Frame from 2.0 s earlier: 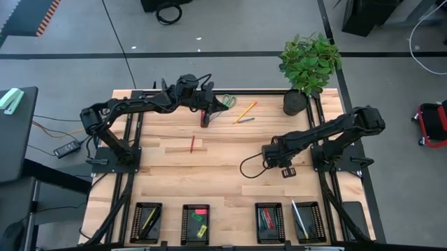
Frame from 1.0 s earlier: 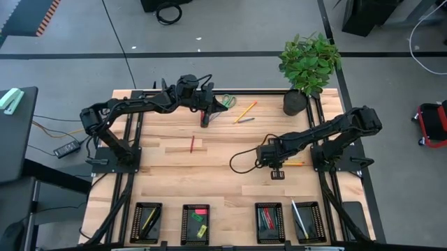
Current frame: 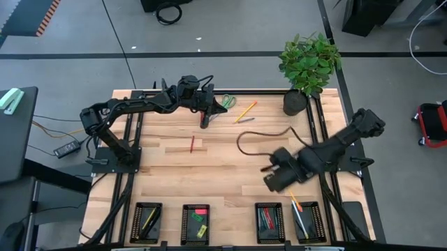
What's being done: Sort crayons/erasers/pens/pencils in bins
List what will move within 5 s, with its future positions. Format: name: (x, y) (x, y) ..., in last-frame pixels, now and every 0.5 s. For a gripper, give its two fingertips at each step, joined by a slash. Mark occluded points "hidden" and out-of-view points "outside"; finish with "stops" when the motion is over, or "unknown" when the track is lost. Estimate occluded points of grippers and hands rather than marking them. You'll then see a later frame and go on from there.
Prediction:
yellow pencil: (293, 196) (291, 209) (291, 211) (290, 211) (290, 213) (294, 219) hidden hidden hidden hidden (303, 215)
robot's left gripper: (227, 111)/(227, 112) (230, 105)/(230, 106) (231, 100)/(231, 101) (230, 106)/(230, 107) (230, 107)/(230, 108) stops
robot's right gripper: (278, 176)/(280, 175) (286, 189)/(288, 188) (284, 190)/(286, 190) (284, 189)/(285, 188) (284, 192)/(285, 191) (288, 198)/(289, 198) (293, 199)/(294, 198) (292, 200)/(293, 199) (290, 200)/(294, 197) (288, 196)/(293, 193) (267, 166)/(271, 163)

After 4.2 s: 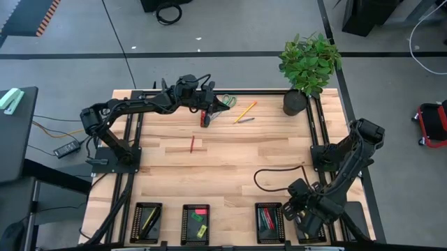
robot's left gripper: (229, 108)/(229, 109) (229, 108)/(229, 109) (230, 113)/(230, 113) (228, 118)/(228, 118) (224, 114)/(224, 115) (214, 107)/(214, 108) (203, 96)/(203, 97) (199, 95)/(199, 96) stops
robot's right gripper: (291, 200)/(295, 197) (279, 187)/(284, 184) (257, 160)/(261, 156) (251, 139)/(254, 134) (250, 118)/(251, 114) (246, 121)/(247, 117) (243, 120)/(243, 115) (249, 123)/(250, 118) (248, 123)/(249, 118) (250, 125)/(250, 121) (248, 124)/(248, 123)

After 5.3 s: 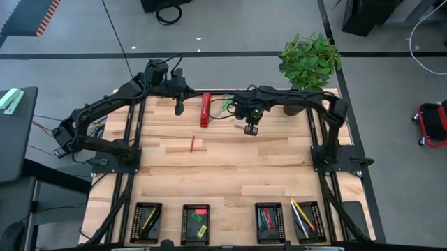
gray crayon: (242, 128) hidden hidden hidden (240, 137) (239, 137) (239, 137) (241, 137) (247, 155) (257, 185) (265, 210)
robot's left gripper: (199, 94)/(199, 95) (200, 93)/(200, 93) (204, 101)/(204, 102) (201, 102)/(201, 102) (202, 100)/(202, 101) (203, 99)/(203, 100) (203, 98)/(203, 99) (203, 98)/(203, 99) (203, 97)/(203, 98) (203, 97)/(203, 98) (205, 114)/(205, 115)
robot's right gripper: (250, 122)/(250, 122) (260, 144)/(260, 144) (242, 144)/(243, 140) (247, 145)/(248, 141) (245, 139)/(246, 136) (245, 141)/(246, 138) (246, 141)/(246, 140) (245, 141)/(245, 140) (257, 155)/(258, 154) (273, 195)/(274, 194) (275, 220)/(275, 219)

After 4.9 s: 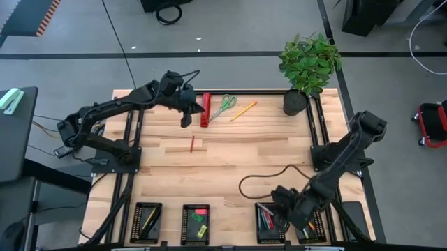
gray crayon: (265, 209) (265, 214) (266, 219) (267, 223) stops
robot's left gripper: (205, 110)/(205, 111) (207, 122)/(207, 122) (210, 130)/(210, 131) (210, 145)/(210, 146) (213, 156)/(213, 157) (217, 147)/(217, 147) (209, 126)/(210, 126) (208, 102)/(209, 103) (199, 87)/(200, 88) stops
robot's right gripper: (274, 216)/(275, 215) (276, 225)/(277, 224) (275, 226)/(276, 225) (276, 224)/(278, 222) (260, 202)/(261, 196) (235, 161)/(237, 158) (235, 121)/(236, 118) (236, 118)/(236, 115) (236, 122)/(236, 119) (235, 117)/(235, 114) (238, 126)/(238, 123)

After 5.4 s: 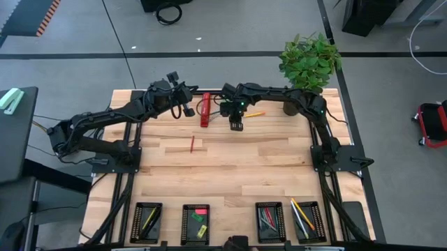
yellow pencil: (250, 115) (250, 115) (251, 117) (250, 122) (249, 128) (247, 133) (248, 134) (250, 131) (250, 128) (261, 130) (260, 142)
robot's left gripper: (198, 86)/(198, 87) (197, 86)/(198, 87) (197, 86)/(198, 87) (197, 86)/(198, 87) (197, 88)/(197, 89) (193, 94)/(194, 94) (193, 100)/(194, 100) stops
robot's right gripper: (230, 124)/(230, 120) (234, 120)/(235, 117) (238, 120)/(239, 117) (237, 124)/(237, 124) (238, 132)/(238, 132) (254, 131)/(254, 130) (266, 134)/(267, 130) (265, 134)/(266, 130) (263, 137)/(264, 135) (261, 132)/(262, 131) (271, 154)/(272, 153)

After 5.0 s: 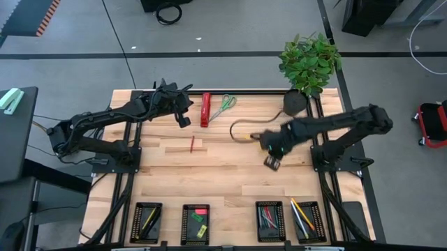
yellow pencil: (260, 142) (283, 179) (289, 212) (294, 212) (297, 211) (300, 211) stops
robot's left gripper: (193, 102)/(193, 103) (201, 111)/(201, 111) (211, 121)/(211, 122) (212, 124)/(212, 125) (208, 117)/(209, 118) (192, 117)/(194, 120) (189, 128)/(194, 133) (189, 133)/(194, 137) (192, 139)/(197, 144) (191, 140)/(195, 144) (195, 143)/(198, 146)
robot's right gripper: (271, 154)/(272, 153) (291, 191)/(292, 189) (305, 233)/(307, 232) (311, 233)/(312, 231) (311, 230)/(314, 227) (311, 230)/(314, 227) (310, 225)/(313, 222) (316, 206)/(318, 202) (321, 192)/(323, 188) (320, 192)/(323, 188) (320, 197)/(322, 193)

